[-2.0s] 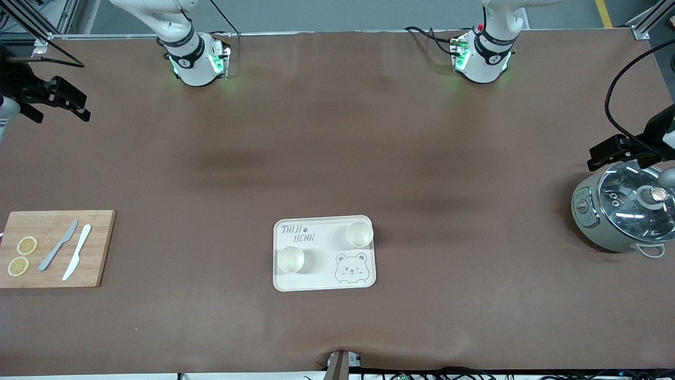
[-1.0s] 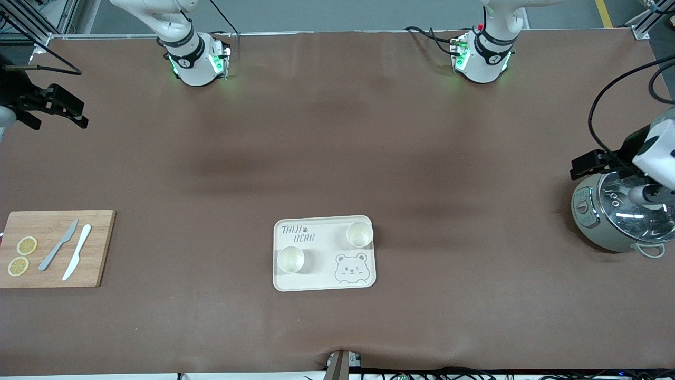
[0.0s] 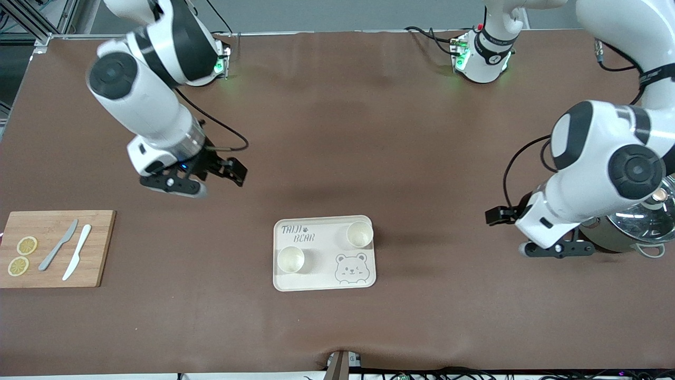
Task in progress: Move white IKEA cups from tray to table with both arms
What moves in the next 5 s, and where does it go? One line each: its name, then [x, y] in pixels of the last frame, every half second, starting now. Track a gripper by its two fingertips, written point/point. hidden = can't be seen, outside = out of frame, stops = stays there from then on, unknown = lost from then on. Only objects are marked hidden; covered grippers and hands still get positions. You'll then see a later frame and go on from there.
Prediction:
white cup: [291, 260] [291, 260] [291, 260] [291, 260] [291, 260] [291, 260] [291, 260] [291, 260] [291, 260] [291, 258] [269, 259]
white cup: [359, 234] [359, 234] [359, 234] [359, 234] [359, 234] [359, 234] [359, 234] [359, 234] [359, 234] [374, 239] [404, 246]
robot's left gripper: [491, 222]/[528, 221] [445, 232]/[478, 226] [407, 236]/[439, 228] [378, 240]/[408, 232] [368, 237]/[396, 231] [362, 236]/[390, 230] [357, 234]/[384, 229] [366, 236]/[373, 234] [368, 237]/[369, 237] [382, 239]/[383, 239] [412, 245]/[413, 244]
robot's right gripper: [207, 178]/[241, 183] [241, 216]/[271, 224] [248, 238]/[276, 247] [253, 247]/[280, 255] [259, 251]/[285, 259] [266, 251]/[293, 259] [270, 252]/[296, 259] [274, 253]/[295, 259] [282, 256]/[288, 258] [284, 257]/[285, 257] [268, 257]/[269, 258]

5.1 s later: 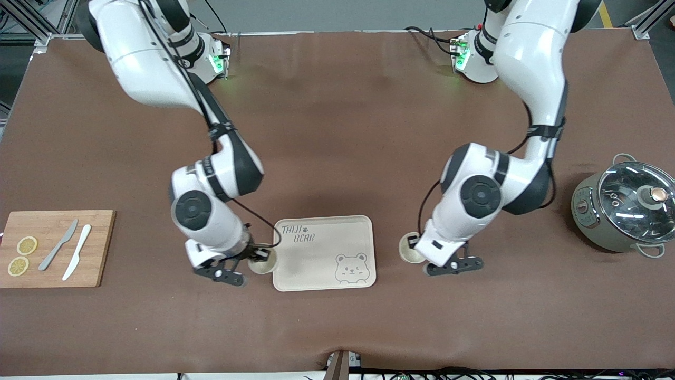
white cup: [263, 260] [200, 268] [187, 271] [173, 273] [160, 276] stops
white cup: [412, 248] [461, 253] [473, 254] [486, 254] [498, 254] stops
robot's left gripper: [423, 248]/[424, 248] [472, 255]/[473, 255] [508, 258]/[509, 258] [508, 256]/[509, 256] [508, 256]/[509, 256] [508, 257]/[511, 257] [499, 258]/[523, 259] [506, 264]/[538, 266] [535, 248]/[572, 250] [552, 217]/[592, 218] [571, 186]/[615, 187]
robot's right gripper: [256, 258]/[257, 259] [192, 268]/[193, 269] [153, 272]/[154, 272] [141, 277]/[142, 277] [151, 281]/[152, 281] [144, 283]/[158, 280] [120, 271]/[149, 263] [54, 211]/[92, 204] [44, 158]/[85, 155] [57, 145]/[96, 145] [44, 145]/[84, 145]

